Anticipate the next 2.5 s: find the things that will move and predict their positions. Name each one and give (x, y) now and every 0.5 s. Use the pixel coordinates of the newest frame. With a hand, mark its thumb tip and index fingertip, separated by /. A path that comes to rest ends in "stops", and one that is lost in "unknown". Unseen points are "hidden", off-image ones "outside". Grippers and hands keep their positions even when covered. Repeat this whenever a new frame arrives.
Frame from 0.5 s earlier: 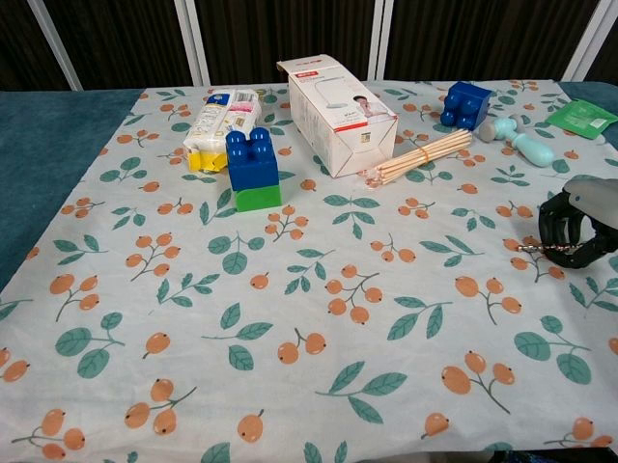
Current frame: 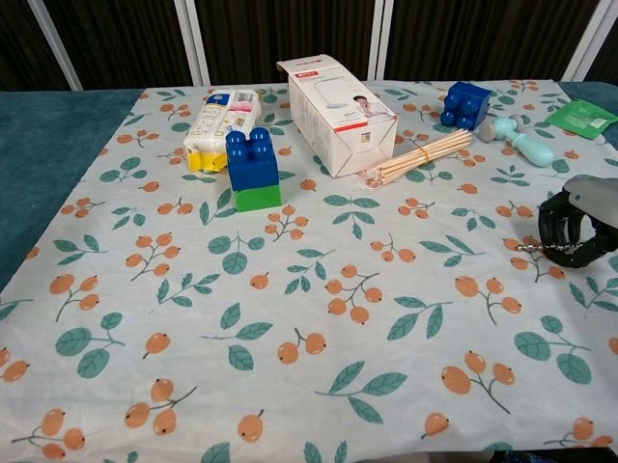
beaded metal hair clip: (549, 248) (548, 248) (544, 237) (544, 191) (544, 96) (547, 2)
black five-fingered robot hand: (548, 253)/(548, 245) (547, 253)/(547, 245) (543, 243)/(543, 235) (543, 196)/(541, 187) (542, 103)/(541, 93) (541, 13)/(540, 3)

